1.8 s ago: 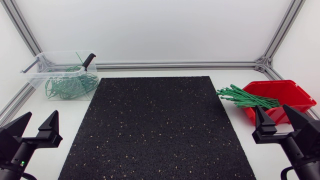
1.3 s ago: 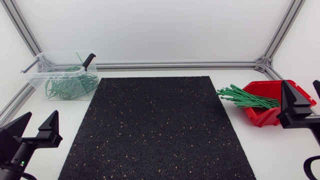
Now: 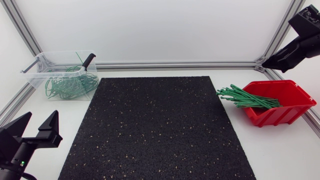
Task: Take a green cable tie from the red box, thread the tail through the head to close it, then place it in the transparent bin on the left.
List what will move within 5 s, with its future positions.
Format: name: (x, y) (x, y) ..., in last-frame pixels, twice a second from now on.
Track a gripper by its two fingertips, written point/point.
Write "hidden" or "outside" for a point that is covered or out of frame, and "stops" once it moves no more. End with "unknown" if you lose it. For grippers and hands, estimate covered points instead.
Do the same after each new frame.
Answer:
green cable tie: (255, 105) (255, 105) (255, 105) (255, 106) (255, 106) (256, 104) (258, 94) (250, 88) (229, 88) (208, 89) (187, 92)
robot's left gripper: (32, 113)/(60, 111) (32, 113)/(60, 111) (32, 113)/(60, 111) (32, 113)/(60, 111) (32, 113)/(60, 111) (33, 113)/(61, 111) (33, 113)/(61, 111) (33, 113)/(61, 111) (32, 112)/(60, 111) (46, 93)/(72, 91) (98, 87)/(123, 89)
robot's right gripper: (260, 66)/(279, 53) (252, 96)/(255, 77) (247, 113)/(244, 97) (242, 112)/(240, 104) (240, 110)/(238, 106) (239, 109)/(239, 107) (243, 100)/(243, 98) (255, 64)/(255, 62) (248, 32)/(248, 31) (215, 30)/(215, 29) (181, 55)/(182, 54)

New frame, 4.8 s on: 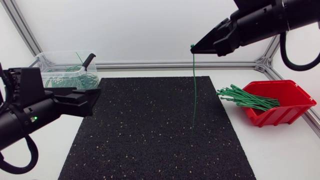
green cable tie: (195, 89) (177, 97) (168, 105) (165, 107) (163, 107) (158, 106) (153, 106) (147, 106) (142, 107) (136, 108) (135, 110)
robot's left gripper: (78, 89)/(103, 91) (122, 86)/(146, 91) (140, 81)/(162, 86) (146, 74)/(166, 80) (152, 79)/(168, 84) (153, 72)/(166, 76) (157, 72)/(161, 73) (151, 70)/(151, 70) (140, 68)/(140, 68) (133, 69)/(134, 69) (135, 75)/(135, 75)
robot's right gripper: (189, 52)/(190, 51) (170, 61)/(171, 60) (160, 65)/(161, 64) (158, 66)/(160, 66) (156, 67)/(158, 66) (154, 70)/(155, 69) (154, 69)/(155, 68) (163, 62)/(171, 59) (166, 81)/(173, 73) (137, 104)/(143, 90) (130, 94)/(135, 81)

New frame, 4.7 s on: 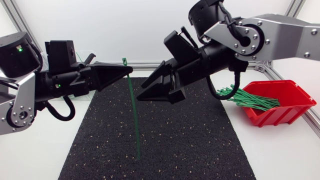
green cable tie: (134, 109) (136, 111) (137, 112) (140, 112) (143, 110) (143, 106) (142, 108) stops
robot's left gripper: (133, 70)/(133, 70) (137, 75)/(137, 75) (137, 74)/(137, 74) (137, 74)/(138, 75) (132, 66)/(134, 69) (135, 70)/(137, 72) (136, 69)/(138, 71) (136, 69)/(137, 70) (136, 69)/(136, 69) (136, 69)/(136, 69) (138, 72)/(138, 72)
robot's right gripper: (135, 100)/(140, 87) (130, 93)/(134, 82) (127, 93)/(129, 87) (130, 92)/(130, 91) (132, 87)/(132, 87) (133, 82)/(133, 82) (131, 86)/(131, 86) stops

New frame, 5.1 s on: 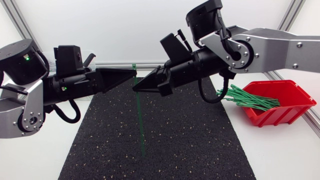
green cable tie: (139, 110) (138, 106) (133, 114) (133, 118) (133, 122) (133, 122) (132, 122) (131, 122) (131, 122) (131, 123) (129, 126)
robot's left gripper: (138, 73)/(138, 73) (137, 72)/(137, 72) (133, 70)/(133, 70) (139, 68)/(139, 68) (145, 81)/(145, 81) (148, 79)/(148, 79) (145, 79)/(145, 79) (145, 80)/(145, 80) (145, 79)/(145, 79) (145, 81)/(145, 81) (145, 83)/(145, 83)
robot's right gripper: (130, 90)/(130, 90) (135, 95)/(137, 92) (152, 105)/(158, 91) (163, 117)/(171, 97) (160, 115)/(161, 88) (144, 114)/(141, 91) (133, 126)/(128, 114) (126, 141)/(120, 133) (121, 152)/(116, 145) (121, 153)/(117, 148) (117, 152)/(115, 150)

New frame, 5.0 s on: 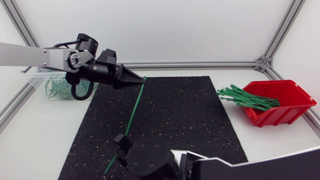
green cable tie: (129, 126) (130, 129) (131, 128) (134, 117) (140, 112) (145, 109) (150, 106) (152, 105) (154, 103) (155, 100) (156, 101)
robot's left gripper: (145, 83)/(145, 83) (146, 86)/(146, 86) (145, 87)/(145, 87) (146, 87)/(146, 87) (149, 88)/(149, 88) (149, 87)/(149, 87) (151, 90)/(151, 90) stops
robot's right gripper: (117, 152)/(115, 150) (118, 153)/(118, 153) (122, 148)/(122, 148) (124, 135)/(124, 135) (131, 129)/(131, 129) (137, 122)/(137, 122) (142, 115)/(142, 115) (144, 116)/(144, 116) (149, 102)/(149, 102) (150, 96)/(150, 96) (151, 94)/(151, 94)

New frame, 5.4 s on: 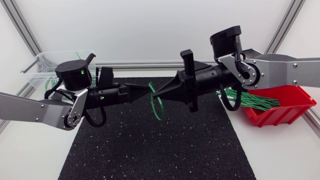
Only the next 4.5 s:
green cable tie: (157, 102) (161, 92) (166, 83) (170, 75) (175, 72) (174, 71) (173, 70) (172, 70) (171, 70) (169, 70)
robot's left gripper: (153, 90)/(153, 90) (152, 84)/(152, 84) (155, 66)/(155, 66) (160, 57)/(160, 57) (166, 51)/(166, 51) (165, 50)/(165, 50) (161, 44)/(161, 44) (163, 48)/(163, 48) (165, 52)/(165, 52) (160, 49)/(160, 49)
robot's right gripper: (152, 96)/(152, 96) (155, 90)/(155, 90) (157, 70)/(157, 70) (159, 59)/(159, 59) (161, 55)/(161, 55) (160, 52)/(160, 52) (159, 49)/(159, 49) (160, 48)/(160, 48) (158, 47)/(158, 47) (158, 50)/(158, 50)

